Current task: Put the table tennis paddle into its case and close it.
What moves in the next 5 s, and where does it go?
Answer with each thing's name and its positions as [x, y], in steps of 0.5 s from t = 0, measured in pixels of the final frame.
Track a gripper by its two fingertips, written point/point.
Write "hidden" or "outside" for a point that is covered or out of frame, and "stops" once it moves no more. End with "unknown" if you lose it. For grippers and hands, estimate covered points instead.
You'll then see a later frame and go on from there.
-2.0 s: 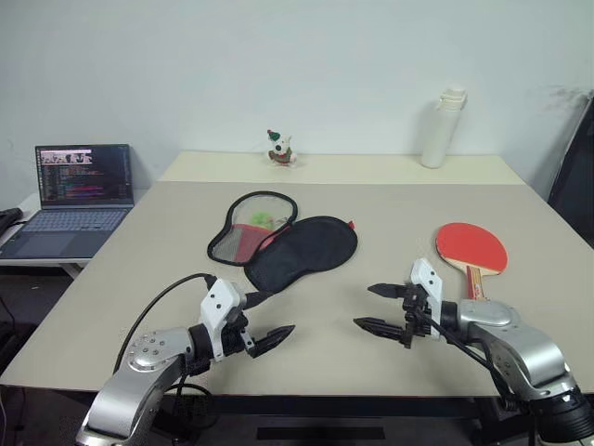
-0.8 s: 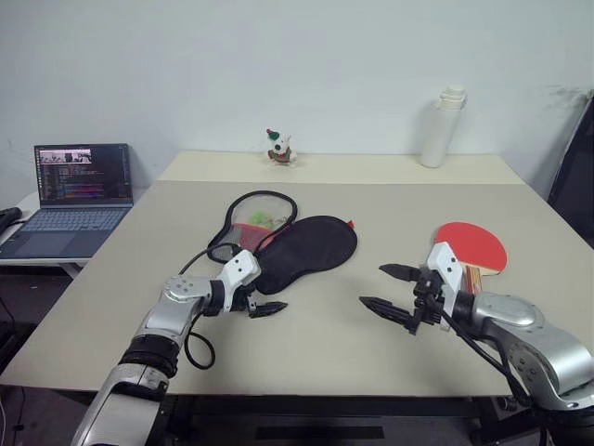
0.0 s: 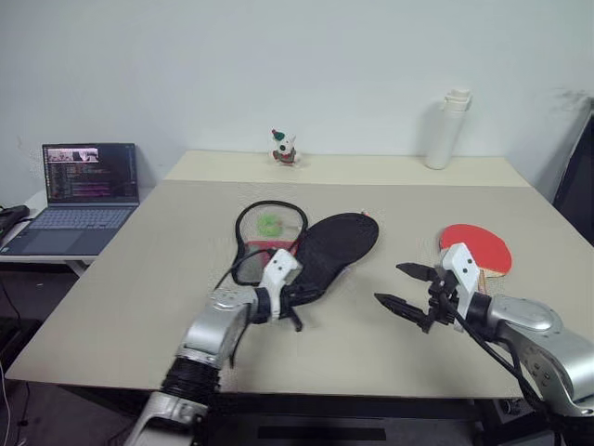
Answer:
red table tennis paddle: [475, 255] [473, 254] [471, 253] [471, 253] [463, 252] [463, 252] [461, 251] [460, 250] [459, 250] [456, 248] [449, 217]
red and black paddle case: [302, 247] [318, 248] [324, 249] [324, 249] [316, 247] [332, 260] stops
green plush zipper charm: [269, 225] [282, 227] [285, 228] [285, 228] [279, 228] [288, 232] stops
left gripper: [319, 287]/[325, 292] [312, 280]/[322, 290] [287, 269]/[301, 285] [271, 259]/[286, 274] [276, 258]/[290, 275] [293, 266]/[305, 286] [299, 268]/[311, 289] [309, 262]/[319, 284] [316, 256]/[326, 281] [315, 261]/[323, 285] [302, 269]/[312, 292]
right gripper: [395, 266]/[374, 295] [399, 267]/[375, 288] [399, 265]/[372, 277] [363, 269]/[348, 278] [349, 268]/[343, 274] [385, 275]/[381, 279] [404, 276]/[397, 282] [440, 268]/[427, 277] [465, 262]/[447, 273] [467, 263]/[451, 269] [459, 240]/[445, 244]

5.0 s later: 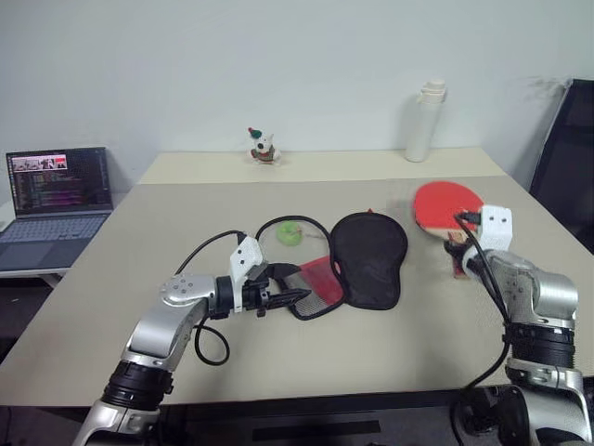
red table tennis paddle: [449, 217] [385, 236] [374, 243] [375, 245] [375, 247] [377, 247] [381, 248] [377, 247] [377, 247] [369, 249] [356, 251]
red and black paddle case: [335, 263] [336, 264] [336, 264] [336, 264] [336, 264] [339, 263] [359, 256] [376, 253] [375, 257] [367, 260] [354, 263]
left gripper: [302, 269]/[312, 292] [303, 271]/[313, 294] [303, 273]/[313, 296] [291, 275]/[299, 292] [271, 277]/[276, 284] [274, 270]/[278, 273] [328, 242]/[332, 245] [357, 228]/[362, 231] [319, 247]/[323, 250] [302, 269]/[307, 272] [292, 292]/[297, 295]
right gripper: [459, 240]/[445, 244] [399, 260]/[385, 265] [387, 265]/[373, 271] [391, 262]/[372, 270] [397, 255]/[373, 269] [405, 253]/[380, 270] [434, 253]/[408, 268] [453, 254]/[425, 264] [424, 257]/[397, 262] [402, 266]/[382, 270] [377, 270]/[364, 275]

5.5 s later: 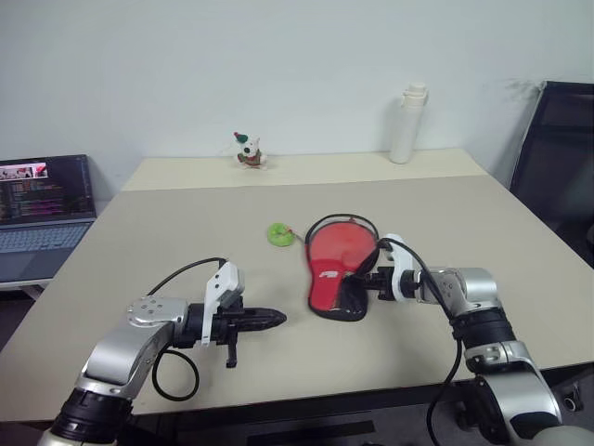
red table tennis paddle: [343, 254] [327, 286] [327, 303] [328, 303] [331, 303] [330, 303] [330, 303] [330, 303] [332, 304] [334, 306] [336, 308]
red and black paddle case: [342, 266] [327, 303] [330, 323] [330, 324] [333, 324] [333, 324] [333, 324] [333, 324] [335, 325] [336, 326] [339, 328]
green plush zipper charm: [280, 234] [284, 249] [282, 264] [284, 264] [289, 263] [290, 263] [291, 263] [294, 265] [317, 258] [339, 250] hidden
left gripper: [282, 315]/[287, 319] [280, 347]/[285, 352] [280, 354]/[284, 359] [278, 331]/[286, 337] [272, 277]/[288, 289] [268, 250]/[291, 263] [279, 253]/[295, 263] [288, 259]/[293, 263] [312, 252]/[317, 256] [335, 245]/[340, 248] [363, 242]/[367, 246]
right gripper: [352, 275]/[346, 280] [342, 314]/[338, 319] [350, 334]/[345, 340] [350, 321]/[341, 329] [359, 294]/[341, 306] [356, 277]/[333, 293] [352, 269]/[327, 287] [324, 280]/[301, 302] [325, 290]/[301, 311] [325, 300]/[301, 321] [326, 308]/[302, 328]

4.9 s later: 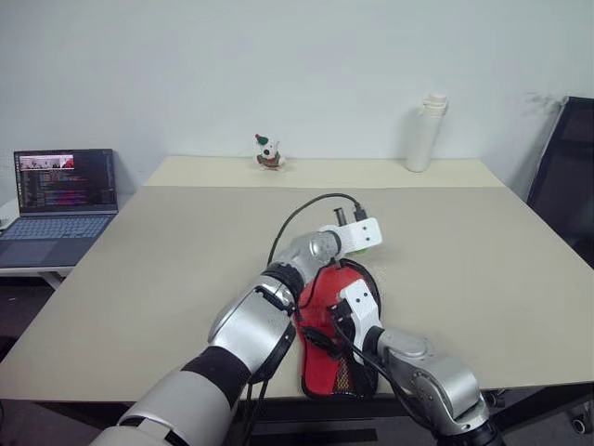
green plush zipper charm: [357, 244] [379, 259] [374, 256] [376, 254] [374, 252] [372, 252] [370, 252] [389, 250] [414, 296] [432, 357] [427, 420]
left gripper: [355, 239]/[358, 242] [376, 251]/[380, 254] [363, 210]/[374, 217] [343, 218]/[359, 232] [341, 263]/[351, 287] [338, 277]/[348, 302] [339, 282]/[349, 307] [347, 281]/[356, 307] [351, 282]/[361, 306] stops
right gripper: [326, 308]/[302, 328] [327, 308]/[302, 329] [327, 308]/[303, 327] [356, 286]/[330, 298] [386, 244]/[361, 250] [384, 236]/[366, 247] [373, 241]/[365, 253] [390, 244]/[385, 249] [417, 291]/[411, 295] [432, 349]/[426, 355] [422, 418]/[416, 426]

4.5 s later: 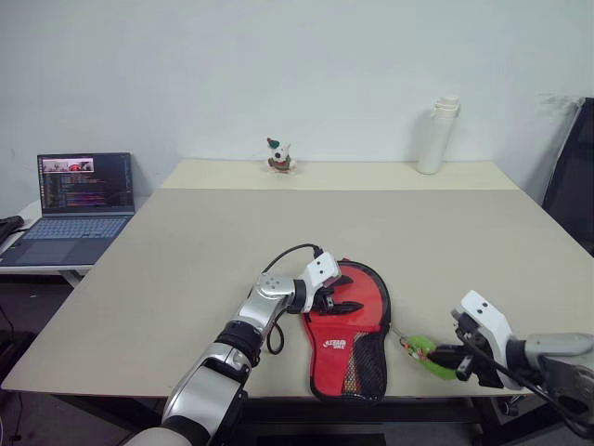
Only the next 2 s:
green plush zipper charm: [432, 357] [427, 420] [398, 425] [369, 429] [378, 420]
left gripper: [354, 281]/[364, 305] [355, 281]/[365, 305] [353, 280]/[364, 303] [351, 280]/[362, 304] [308, 273]/[322, 298]
right gripper: [432, 349]/[426, 355] [422, 418]/[416, 426] [398, 407]/[393, 434] [398, 349]/[390, 376] [395, 273]/[386, 292]

